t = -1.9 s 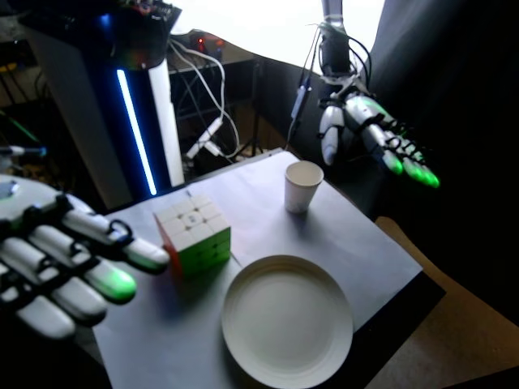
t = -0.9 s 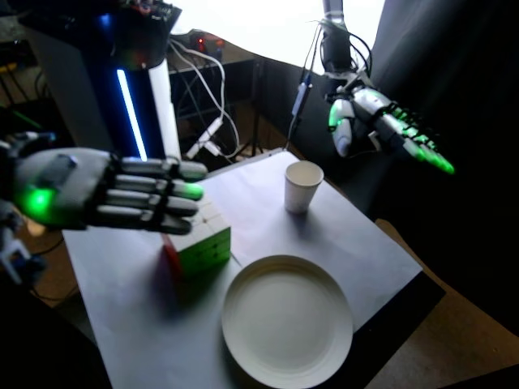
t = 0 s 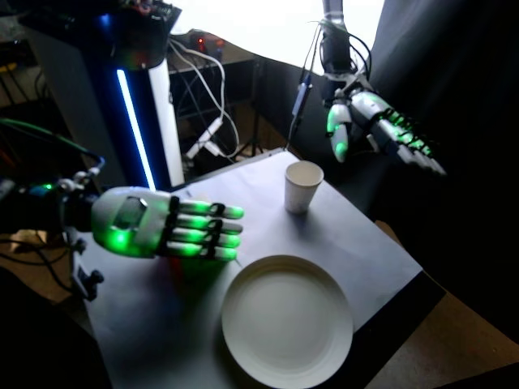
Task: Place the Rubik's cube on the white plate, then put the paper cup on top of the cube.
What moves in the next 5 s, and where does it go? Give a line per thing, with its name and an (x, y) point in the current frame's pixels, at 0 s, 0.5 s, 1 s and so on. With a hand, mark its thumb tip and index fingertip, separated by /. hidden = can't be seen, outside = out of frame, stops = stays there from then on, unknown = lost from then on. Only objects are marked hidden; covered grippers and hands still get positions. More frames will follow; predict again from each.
Rubik's cube: (193, 237) (191, 234) (204, 242) (268, 262) (281, 283) (294, 305) (304, 322) stops
left robot hand: (187, 205)/(241, 212) (181, 210)/(226, 214) (193, 210)/(242, 209) (257, 224)/(315, 225) (260, 225)/(324, 237) (263, 226)/(333, 248) (247, 225)/(318, 249) (175, 221)/(224, 230) (146, 227)/(182, 238) (143, 230)/(179, 242) (143, 230)/(179, 242)
right robot hand: (341, 160)/(410, 163) (341, 161)/(414, 168) (344, 163)/(412, 166) (346, 167)/(415, 171) (346, 167)/(414, 170) (346, 166)/(412, 169) (343, 165)/(408, 166) (324, 156)/(392, 156) (296, 148)/(360, 158) (280, 149)/(328, 168) (288, 158)/(319, 178)

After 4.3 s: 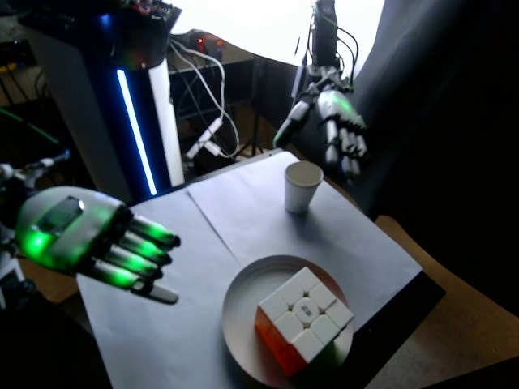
white paper cup: (302, 186) (304, 187) (305, 187) (312, 190) (319, 193) (327, 196) (335, 211) (332, 244) (318, 264) (318, 269) (310, 271)
right robot hand: (277, 145)/(332, 165) (285, 154)/(323, 174) (293, 163)/(314, 184) (300, 167)/(319, 189) (307, 169)/(328, 192) (313, 171)/(337, 194) (318, 179)/(352, 210) (315, 207)/(347, 246) (300, 226)/(336, 272) (296, 232)/(344, 295) (294, 236)/(357, 307)

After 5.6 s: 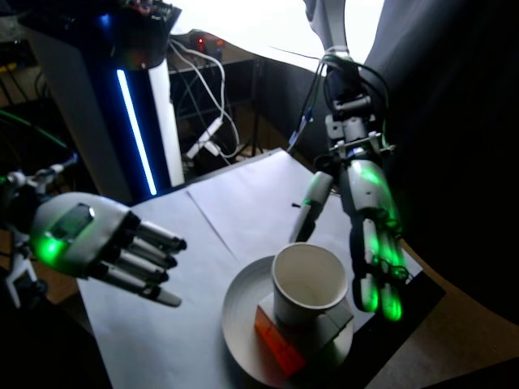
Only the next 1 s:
left robot hand: (148, 232)/(185, 245) (139, 222)/(176, 233) (143, 173)/(182, 190)
right robot hand: (294, 244)/(368, 309) (318, 185)/(398, 211) (309, 141)/(383, 144)

